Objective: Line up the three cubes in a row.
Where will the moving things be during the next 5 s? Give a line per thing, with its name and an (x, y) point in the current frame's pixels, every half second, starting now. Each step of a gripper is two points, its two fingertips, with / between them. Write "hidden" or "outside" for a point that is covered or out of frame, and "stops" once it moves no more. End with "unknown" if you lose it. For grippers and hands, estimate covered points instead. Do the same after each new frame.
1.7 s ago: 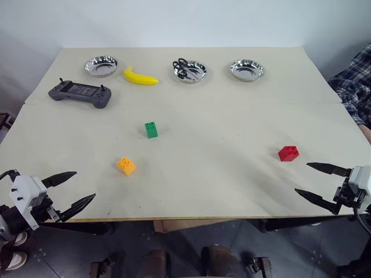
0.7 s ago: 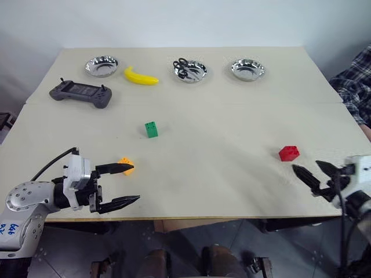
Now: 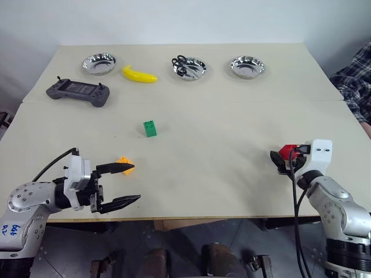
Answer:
red toy brick: (289, 153) (261, 158) (234, 164) (213, 167) (228, 165) (241, 169) (239, 172) (240, 173) (242, 173) (246, 174) (246, 174)
green toy brick: (150, 129) (150, 129) (150, 129) (151, 128) (151, 128) (150, 129) (151, 128) (152, 128) (155, 128) (158, 127) hidden
orange toy brick: (126, 166) (125, 165) (125, 165) (125, 165) (126, 164) (125, 164) (126, 164) (127, 164) (130, 163) (133, 162) hidden
left gripper: (135, 166)/(141, 196) (132, 168)/(138, 198) (128, 170)/(136, 200) (126, 172)/(134, 202) (129, 171)/(136, 202) (134, 168)/(140, 200) (133, 167)/(139, 198) (103, 169)/(118, 192) (95, 150)/(118, 165) (134, 126)/(155, 130) (143, 125)/(170, 125)
right gripper: (292, 148)/(271, 152) (261, 153)/(247, 160) (230, 158)/(224, 169) (207, 162)/(207, 175) (221, 161)/(222, 173) (232, 163)/(234, 177) (235, 158)/(238, 179) (266, 142)/(260, 167) (295, 139)/(277, 160) (270, 140)/(258, 164) (262, 143)/(254, 169)

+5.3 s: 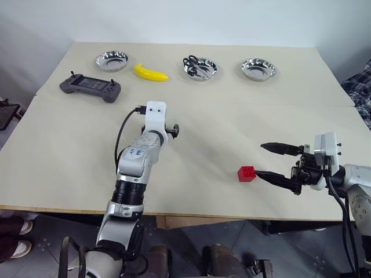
green toy brick: hidden hidden (174, 120) (191, 140) (209, 167) (212, 177) (211, 182) (211, 183) (211, 184) (216, 171) (213, 174)
left gripper: (145, 127)/(176, 125) (155, 127)/(174, 125) (173, 115)/(187, 122) (191, 135)/(202, 146) (210, 161)/(218, 175) (216, 168)/(219, 186) (218, 167)/(218, 192) (216, 172)/(216, 192) (215, 176)/(214, 192) (219, 164)/(219, 178) (213, 167)/(214, 184)
right gripper: (260, 145)/(253, 171) (260, 147)/(253, 172) (270, 154)/(261, 178) (283, 163)/(275, 190) (291, 172)/(282, 204) (289, 174)/(282, 206) (286, 173)/(279, 205) (284, 173)/(278, 205) stops

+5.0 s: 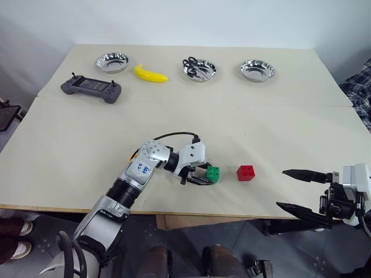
orange toy brick: (137, 162) hidden (133, 164) (138, 162) (133, 164) (134, 164) (156, 166) (182, 178) (188, 173) stops
left gripper: (213, 167)/(214, 184) (215, 159)/(212, 187) (131, 133)/(140, 160) (56, 193)/(75, 212) (121, 162)/(140, 175) (128, 163)/(141, 170) (153, 165)/(160, 174) (180, 173)/(182, 187) (184, 167)/(185, 182) (163, 162)/(166, 187) (116, 153)/(128, 176)
right gripper: (282, 172)/(276, 203) (279, 170)/(273, 202) (263, 163)/(260, 193) (253, 156)/(254, 192) (250, 166)/(252, 200) (249, 170)/(250, 204) (264, 177)/(262, 210) (278, 181)/(274, 212) (277, 180)/(272, 212) (277, 177)/(271, 208) (285, 171)/(275, 197)

